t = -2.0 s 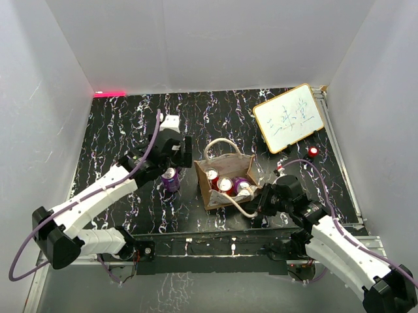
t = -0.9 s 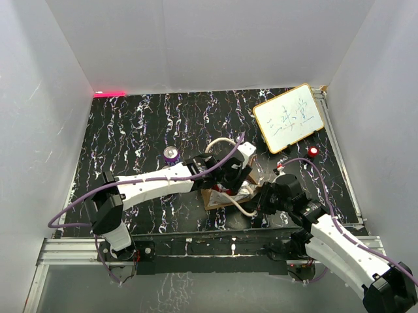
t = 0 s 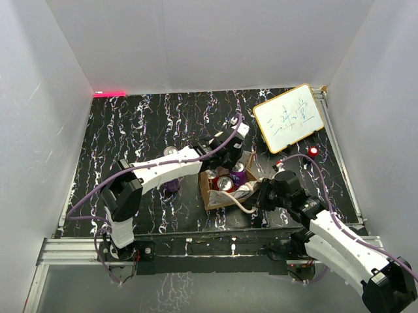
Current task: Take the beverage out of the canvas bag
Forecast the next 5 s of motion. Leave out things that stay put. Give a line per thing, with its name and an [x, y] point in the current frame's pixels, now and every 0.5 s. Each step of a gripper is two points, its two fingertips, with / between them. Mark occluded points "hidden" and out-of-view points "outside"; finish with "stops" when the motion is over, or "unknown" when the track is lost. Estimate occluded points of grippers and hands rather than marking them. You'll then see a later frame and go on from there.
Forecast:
purple soda can: [238, 175] [238, 176] [238, 176] hidden hidden hidden [236, 165] [208, 175] [186, 186] hidden hidden
robot's left gripper: [226, 158]/[233, 162] [230, 160]/[239, 165] [230, 163]/[244, 173] [231, 170]/[244, 182] [232, 169]/[244, 179] [229, 168]/[241, 179] [229, 152]/[243, 164] [198, 149]/[214, 161] [171, 185]/[186, 193] [161, 193]/[177, 196] [160, 192]/[177, 194]

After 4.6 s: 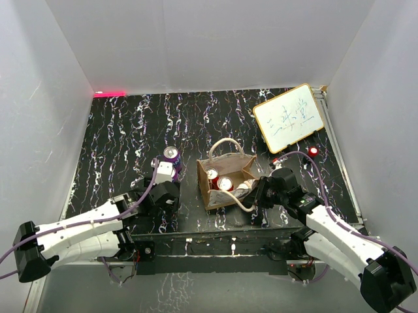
robot's left gripper: [159, 194]/[176, 196] [160, 192]/[177, 193] [157, 194]/[174, 195] [159, 180]/[182, 181] [174, 173]/[197, 179] [193, 172]/[215, 181] [219, 172]/[238, 185] [223, 177]/[238, 190] [221, 177]/[234, 191] stops
robot's right gripper: [244, 199]/[246, 200] [244, 199]/[246, 200] [244, 199]/[246, 200] [245, 203]/[249, 204] [238, 182]/[254, 188] [237, 188]/[249, 196] [236, 198]/[242, 201] stops

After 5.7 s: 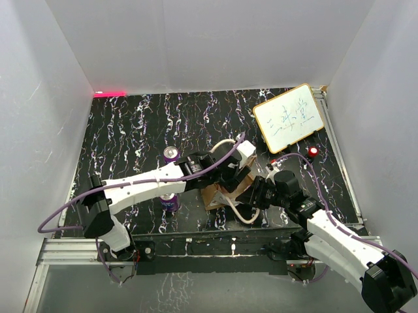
red cola can: hidden [228, 167] [210, 157] hidden [146, 151] [147, 153] [150, 156] [153, 158] stops
robot's left gripper: [224, 169]/[237, 181] [221, 157]/[236, 169] [196, 144]/[213, 155] [161, 142]/[180, 150] [135, 139]/[153, 142] [137, 148]/[154, 149] [140, 150]/[156, 150] [143, 151]/[158, 152] [143, 152]/[159, 152] [137, 144]/[158, 144] [173, 145]/[192, 147]
robot's right gripper: [237, 198]/[243, 201] [237, 199]/[242, 201] [236, 198]/[242, 201] [236, 198]/[242, 201] [236, 198]/[242, 200] [236, 198]/[242, 200] [236, 197]/[242, 199] [236, 197]/[241, 199] [235, 197]/[241, 199] [234, 197]/[240, 199] [229, 199]/[239, 201]

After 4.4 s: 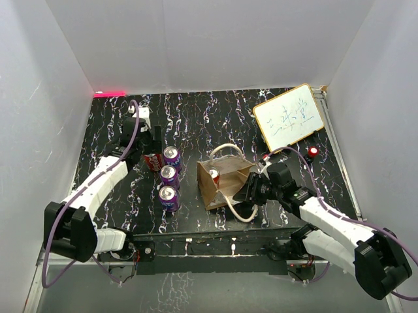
robot's left gripper: [138, 144]/[158, 144] [162, 140]/[182, 141] [212, 167]/[227, 175] [213, 173]/[223, 179] [206, 171]/[220, 180] [201, 172]/[218, 183] [197, 167]/[217, 180] [197, 166]/[216, 180] [198, 170]/[214, 181] [206, 171]/[220, 181] [210, 165]/[226, 175]
robot's right gripper: [234, 197]/[240, 199] [229, 199]/[240, 200] [226, 199]/[237, 200] [233, 188]/[251, 191] [240, 185]/[247, 185] [235, 189]/[242, 188] stops

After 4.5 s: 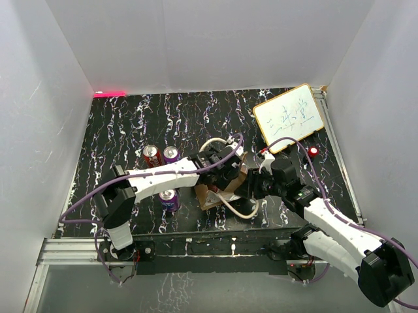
red cola can: [214, 182] [216, 171] [217, 161] [197, 157] hidden hidden hidden hidden hidden [148, 179] [148, 179]
robot's left gripper: [207, 171]/[221, 181] [210, 165]/[226, 174] [206, 153]/[224, 161] [179, 141]/[199, 148] [142, 148]/[162, 152] [129, 165]/[148, 165] [137, 168]/[154, 167] [138, 171]/[155, 169] [138, 175]/[155, 172] [132, 163]/[157, 158] [109, 108]/[139, 107]
robot's right gripper: [235, 191]/[242, 190] [235, 191]/[242, 190] [235, 191]/[241, 190] [234, 191]/[241, 190] [234, 192]/[241, 192] [234, 192]/[241, 192] [229, 180]/[246, 180] [234, 155]/[254, 155] [241, 155]/[262, 155] [244, 157]/[265, 156] [262, 137]/[288, 132]

